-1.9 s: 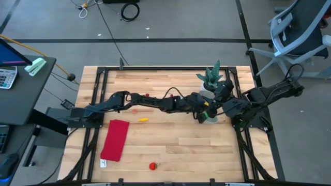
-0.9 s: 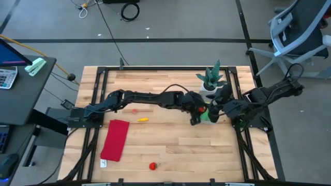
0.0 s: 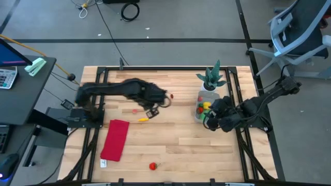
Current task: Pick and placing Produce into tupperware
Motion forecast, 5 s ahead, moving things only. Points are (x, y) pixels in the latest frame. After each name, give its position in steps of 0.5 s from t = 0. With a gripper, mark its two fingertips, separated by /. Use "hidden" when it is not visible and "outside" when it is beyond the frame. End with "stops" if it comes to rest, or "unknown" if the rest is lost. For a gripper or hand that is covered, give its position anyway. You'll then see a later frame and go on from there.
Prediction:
red strawberry: (153, 166) hidden hidden hidden hidden hidden hidden hidden (199, 104) (199, 107) (200, 110)
robot's left gripper: (148, 102)/(149, 105) (149, 146)/(150, 151) (158, 157)/(158, 163) (159, 162)/(160, 168) (158, 161)/(159, 166) (158, 164)/(160, 169) (159, 167)/(159, 167) (177, 145)/(177, 145) (204, 102)/(204, 102) (209, 103)/(209, 104) (207, 106)/(208, 108)
robot's right gripper: (204, 113)/(208, 107) (203, 121)/(207, 115) (198, 123)/(202, 117) (197, 125)/(200, 119) (197, 127)/(200, 120) (197, 127)/(200, 121) (197, 127)/(200, 121) (197, 126)/(200, 118) (206, 118)/(209, 108) (207, 113)/(211, 104) (207, 114)/(211, 105)

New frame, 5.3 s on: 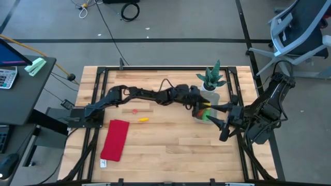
robot's left gripper: (209, 102)/(209, 106) (182, 94)/(183, 97) (156, 100)/(158, 102) (147, 94)/(148, 97) (146, 92)/(148, 97) (146, 94)/(147, 98) (146, 94)/(148, 97) (159, 97)/(159, 98) (195, 107)/(195, 108) (205, 105)/(206, 106) (202, 106)/(204, 110)
robot's right gripper: (207, 116)/(210, 106) (206, 120)/(209, 111) (203, 122)/(206, 114) (202, 121)/(205, 115) (202, 121)/(205, 114) (202, 121)/(205, 114) (202, 121)/(205, 114) (202, 118)/(206, 111) (205, 114)/(210, 106) (206, 111)/(211, 104) (207, 111)/(212, 103)

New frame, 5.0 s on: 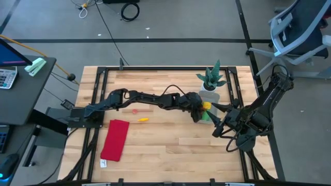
robot's left gripper: (202, 106)/(204, 110) (204, 100)/(206, 106) (175, 75)/(176, 82) (153, 56)/(155, 64) (144, 51)/(146, 60) (143, 49)/(146, 58) (143, 50)/(146, 58) (143, 51)/(145, 59) (141, 60)/(143, 67) (131, 78)/(132, 84) (134, 94)/(134, 97)
robot's right gripper: (207, 111)/(212, 103) (204, 117)/(208, 109) (196, 99)/(202, 93) (177, 91)/(180, 85) (172, 95)/(175, 90) (170, 98)/(172, 93) (169, 99)/(172, 95) (170, 94)/(170, 93) (191, 99)/(192, 99) (206, 113)/(207, 112) (206, 113)/(208, 110)

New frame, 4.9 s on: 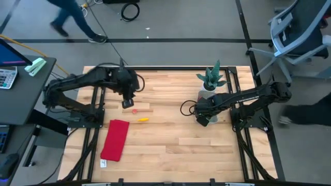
pink raspberry: (134, 111) (134, 111) hidden hidden hidden hidden hidden (179, 96) hidden hidden hidden
robot's left gripper: (134, 92)/(135, 96) (133, 98)/(134, 101) (131, 104)/(132, 111) (133, 107)/(134, 113) (134, 108)/(136, 114) (138, 109)/(138, 110) (166, 97)/(166, 98) (191, 98)/(191, 99) (205, 105)/(205, 106) (203, 103)/(204, 108) (189, 81)/(190, 88)
robot's right gripper: (206, 113)/(207, 111) (193, 110)/(195, 106) (178, 102)/(180, 98) (178, 99)/(181, 95) (178, 99)/(181, 95) (178, 99)/(181, 95) (182, 91)/(185, 86) (200, 72)/(204, 68) (197, 78)/(201, 74) (197, 78)/(201, 74) (205, 82)/(209, 79)

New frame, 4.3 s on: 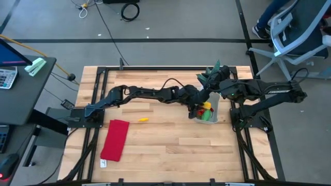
slim yellow vegetable: (143, 119) (143, 119) (143, 119) (143, 119) (143, 119) (143, 119) (148, 113) (153, 106) (173, 96) hidden hidden
robot's left gripper: (203, 105)/(203, 108) (199, 93)/(200, 100) (166, 71)/(167, 77) (144, 57)/(146, 62) (141, 56)/(143, 60) stops
robot's right gripper: (197, 78)/(201, 74) (201, 81)/(204, 77) (200, 88)/(204, 85) (168, 111)/(169, 106) (153, 120)/(153, 113) (144, 123)/(144, 116) (146, 122)/(146, 116) (147, 117)/(147, 116) (175, 93)/(175, 93) (206, 100)/(206, 100) (205, 112)/(207, 109)

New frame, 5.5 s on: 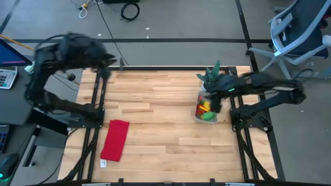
robot's left gripper: (118, 57)/(119, 60) (73, 66)/(75, 69) (110, 83)/(111, 85) (125, 85)/(126, 88) (126, 87)/(127, 89) stops
robot's right gripper: (203, 98)/(205, 94) (219, 95)/(219, 89) (210, 104)/(209, 99) (203, 105)/(203, 101) (206, 109)/(205, 105) (203, 112)/(202, 108) stops

